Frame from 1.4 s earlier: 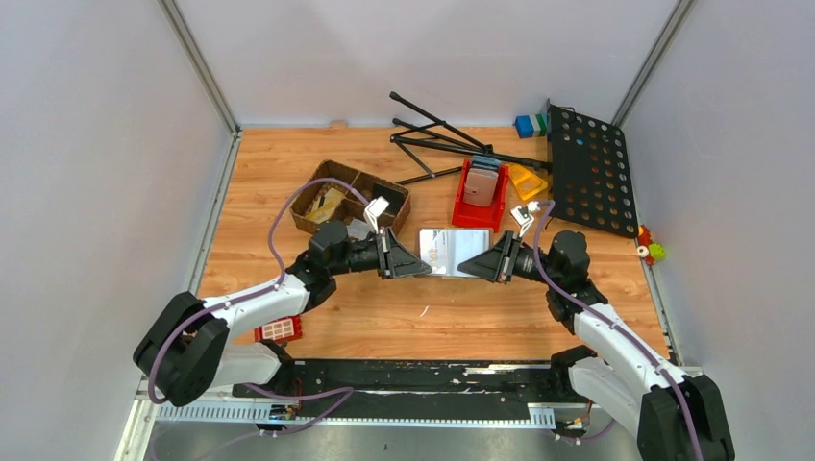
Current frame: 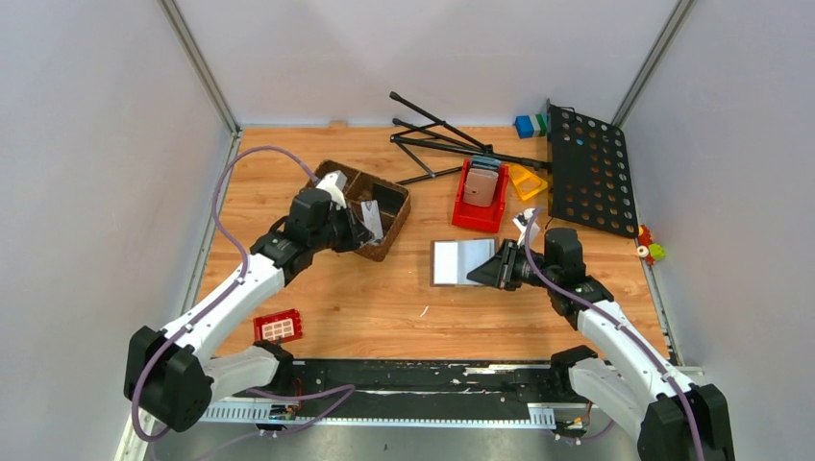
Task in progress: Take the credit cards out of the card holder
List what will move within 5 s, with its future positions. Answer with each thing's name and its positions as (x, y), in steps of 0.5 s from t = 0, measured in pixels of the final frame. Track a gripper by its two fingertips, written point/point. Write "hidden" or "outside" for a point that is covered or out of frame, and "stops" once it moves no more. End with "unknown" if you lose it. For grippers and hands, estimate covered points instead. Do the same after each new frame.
brown card holder with clear sleeves: (463, 262) (462, 259) (460, 256) (459, 253) (457, 250) stops
robot's left gripper: (372, 235)/(372, 235) (364, 232)/(364, 232) (363, 229)/(365, 227) (350, 230)/(369, 212) (374, 245)/(397, 241) (409, 255)/(425, 259) (425, 255)/(439, 258) (435, 255)/(442, 257) (437, 258)/(441, 259) (442, 264)/(442, 264) (440, 267)/(440, 267)
robot's right gripper: (469, 275)/(470, 275) (468, 275)/(470, 275) (468, 275)/(470, 275) (468, 268)/(470, 268) (461, 259)/(463, 259) (459, 259)/(460, 260) (458, 260)/(459, 261) (459, 266)/(459, 266) (459, 266)/(459, 267) (459, 268)/(460, 268) (464, 270)/(470, 271)

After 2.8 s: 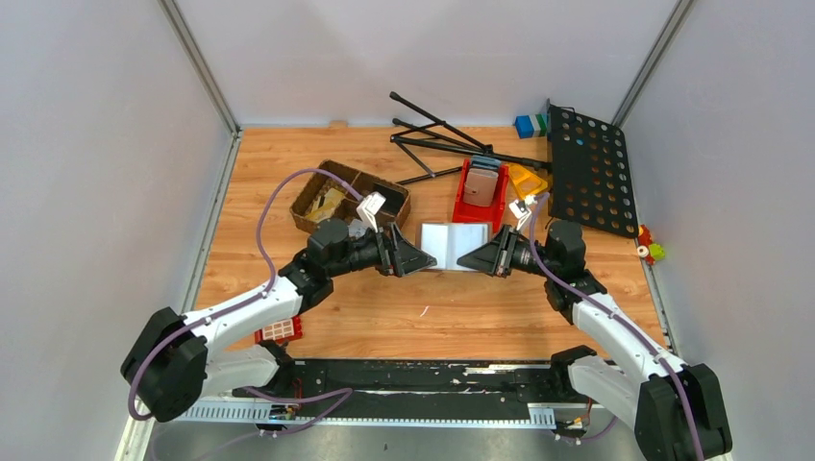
robot's left gripper: (420, 257)/(435, 260) (430, 253)/(441, 257) (437, 256)/(442, 257) (438, 265)/(442, 265) (441, 265)/(441, 265) (440, 267)/(440, 267) (439, 266)/(439, 266) (442, 266)/(442, 266) (449, 267)/(450, 267) (441, 269)/(461, 274) (445, 263)/(466, 266)
robot's right gripper: (459, 259)/(459, 260) (459, 264)/(459, 264) (459, 267)/(459, 267) (459, 267)/(459, 267) (459, 269)/(464, 270) (469, 272)/(475, 272) (473, 273)/(476, 273) (472, 272)/(474, 271) (470, 271)/(471, 271) stops

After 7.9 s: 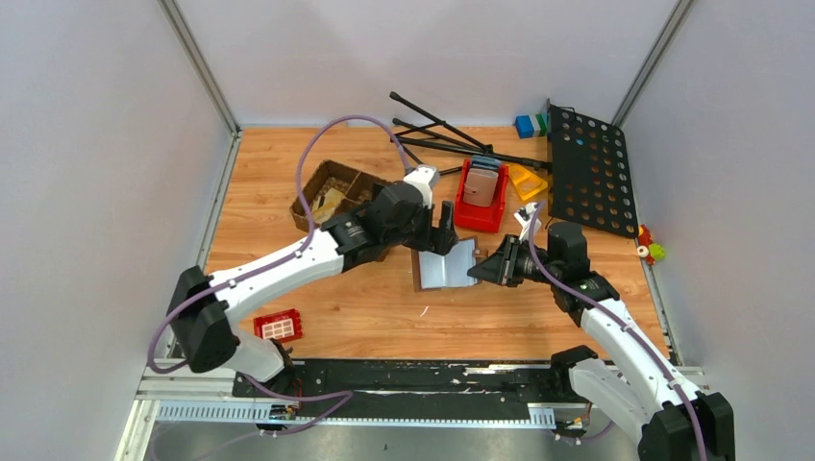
robot's left gripper: (425, 230)/(456, 238) (436, 239)/(466, 250) (441, 244)/(470, 254) (431, 250)/(455, 258) (398, 267)/(422, 274) (389, 272)/(417, 275) (415, 271)/(439, 270) (404, 273)/(430, 269) (397, 273)/(420, 270) (420, 281)/(437, 274) (433, 270)/(436, 269)

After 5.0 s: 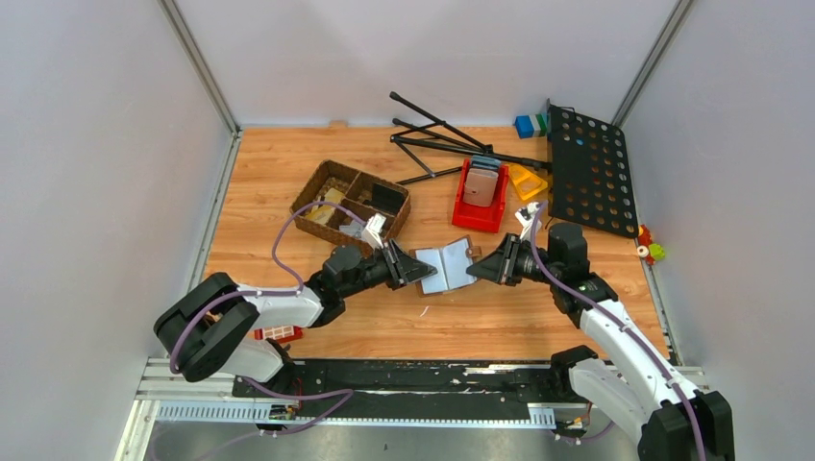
brown card holder with clear sleeves: (446, 266) (443, 277) (441, 285) (440, 289) stops
robot's left gripper: (434, 269)/(436, 269) (438, 269)/(438, 269) (426, 292)/(426, 292) stops
robot's right gripper: (468, 269)/(469, 269) (467, 275)/(479, 277) (472, 287)/(482, 289) (459, 296)/(466, 297) (454, 297)/(460, 299) (452, 298)/(458, 299) (446, 298)/(452, 300) (437, 295)/(446, 298) (428, 292)/(436, 295) (442, 289)/(454, 291) (449, 301)/(462, 303)

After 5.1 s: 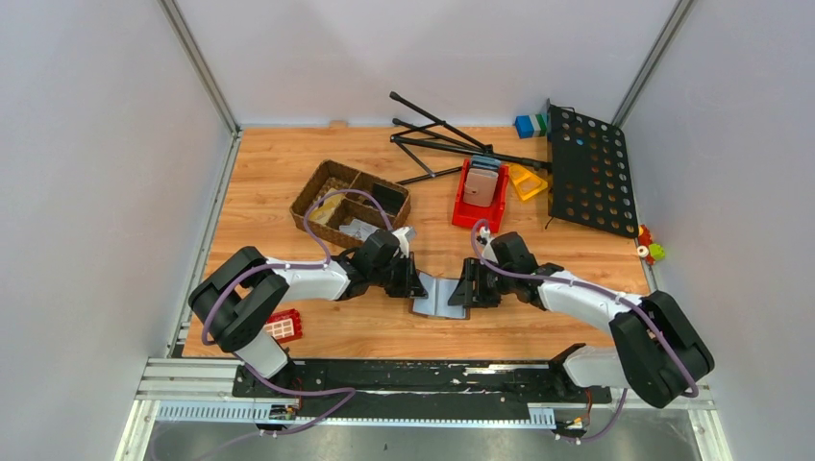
brown card holder with clear sleeves: (441, 295) (441, 296) (441, 297) (442, 299) (442, 300) (441, 301) (441, 302) (441, 303) (441, 291) (441, 279) (441, 267)
robot's right gripper: (449, 302)/(462, 304) (445, 301)/(456, 303) (437, 298)/(446, 300) (427, 295)/(435, 298) (426, 295)/(434, 299) (422, 295)/(431, 300) (417, 293)/(433, 304) (414, 289)/(428, 301) (429, 278)/(447, 286) (459, 281)/(480, 288) (466, 283)/(488, 291)

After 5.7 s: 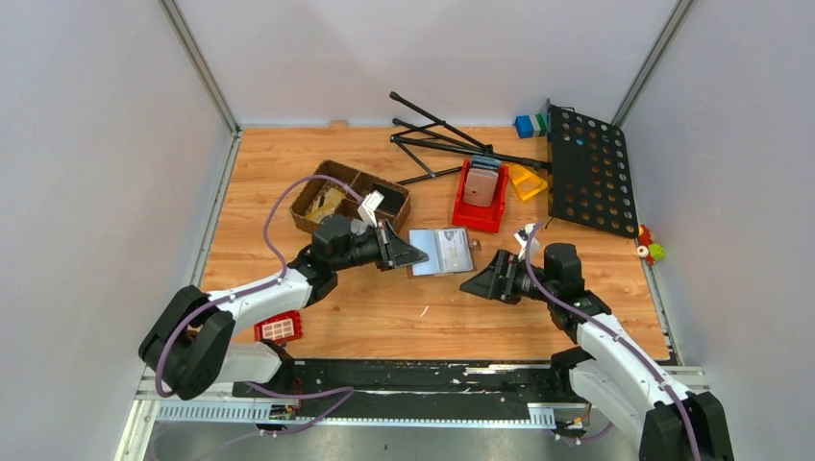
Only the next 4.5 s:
robot's left gripper: (427, 256)/(427, 256) (427, 248)/(427, 248) (427, 251)/(427, 251) (427, 257)/(427, 257) (384, 261)/(399, 259) (416, 263)/(425, 264) (440, 261)/(444, 260) (449, 263)/(451, 262) stops
robot's right gripper: (461, 286)/(478, 290) (462, 273)/(469, 273) (463, 261)/(466, 264) stops

